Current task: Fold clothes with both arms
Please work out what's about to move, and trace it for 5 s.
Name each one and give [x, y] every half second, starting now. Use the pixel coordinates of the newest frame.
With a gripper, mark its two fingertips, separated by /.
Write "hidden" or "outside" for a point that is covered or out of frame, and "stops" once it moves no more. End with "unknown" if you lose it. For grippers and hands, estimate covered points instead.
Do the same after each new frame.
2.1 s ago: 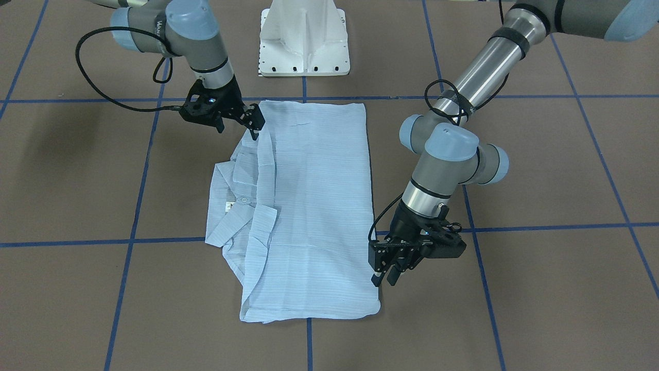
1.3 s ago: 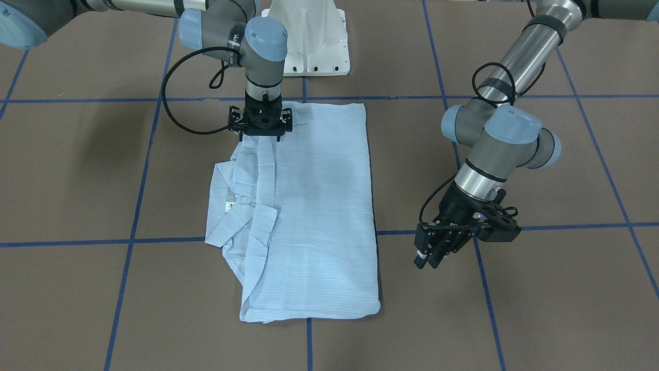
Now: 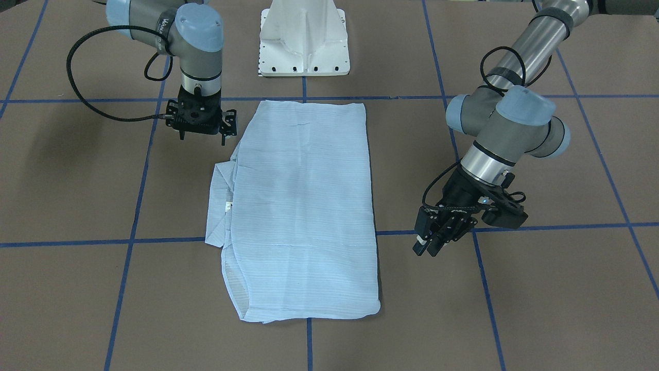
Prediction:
robot's left gripper: [430, 255]/[417, 254] [420, 244]/[407, 242] [422, 218]/[398, 215] [425, 210]/[401, 208] [425, 210]/[401, 209] [425, 209]/[401, 209] [425, 209]/[401, 209] [427, 209]/[404, 208] [429, 208]/[406, 207] [429, 207]/[406, 206] [416, 183]/[397, 185]
robot's right gripper: [222, 143]/[184, 139] [259, 130]/[233, 115] [275, 115]/[259, 97] [277, 109]/[265, 91] [276, 109]/[266, 93] [273, 111]/[265, 96] [272, 113]/[265, 100] [272, 113]/[266, 102] [272, 111]/[269, 105] [274, 111]/[274, 111] [275, 110]/[275, 110]

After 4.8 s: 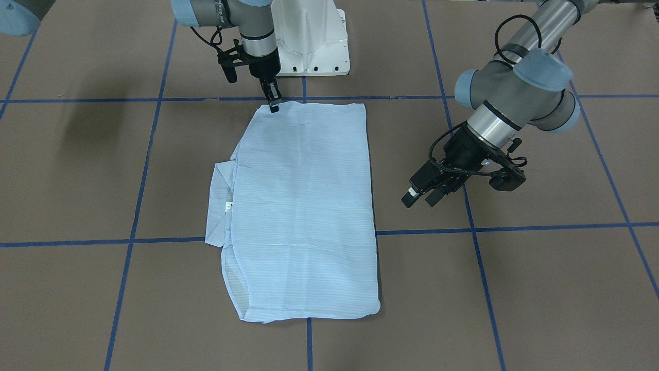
light blue shirt: [300, 214] [300, 214] [300, 213] [300, 213] [300, 213] [300, 213] [300, 213] [299, 210] [298, 205] stops
robot's left gripper: [427, 203]/[405, 204] [395, 144]/[377, 147] [372, 110]/[354, 116] [368, 106]/[351, 113] [365, 104]/[349, 110] [364, 103]/[348, 110] [363, 105]/[349, 111] [358, 108]/[351, 111] [349, 108]/[349, 108] [338, 73]/[338, 74] [337, 62]/[337, 63]
robot's right gripper: [275, 112]/[275, 112] [273, 108]/[273, 108] [273, 107]/[273, 107] [272, 107]/[272, 107] [272, 107]/[272, 107] [272, 107]/[272, 106] [272, 107]/[272, 106] [272, 106]/[272, 106] [270, 106]/[270, 106] [263, 90]/[263, 90] [254, 82]/[254, 82]

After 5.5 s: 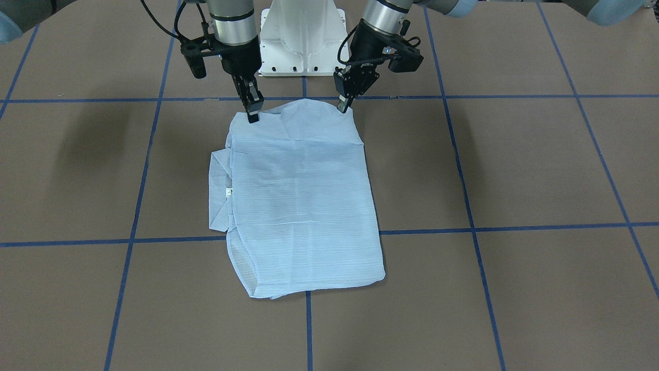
light blue shirt: [298, 204] [298, 220] [298, 227] [299, 234] stops
robot's left gripper: [342, 112]/[341, 112] [354, 191]/[354, 191] [363, 254]/[363, 254] [374, 277]/[373, 277] [381, 277]/[370, 282] [433, 289]/[412, 294] [582, 288]/[553, 281] outside outside outside outside
robot's right gripper: [253, 122]/[253, 122] [259, 194]/[259, 194] [259, 256]/[259, 256] [261, 283]/[261, 282] [267, 293]/[262, 286] [211, 326]/[185, 301] [59, 326]/[18, 313] outside outside outside outside

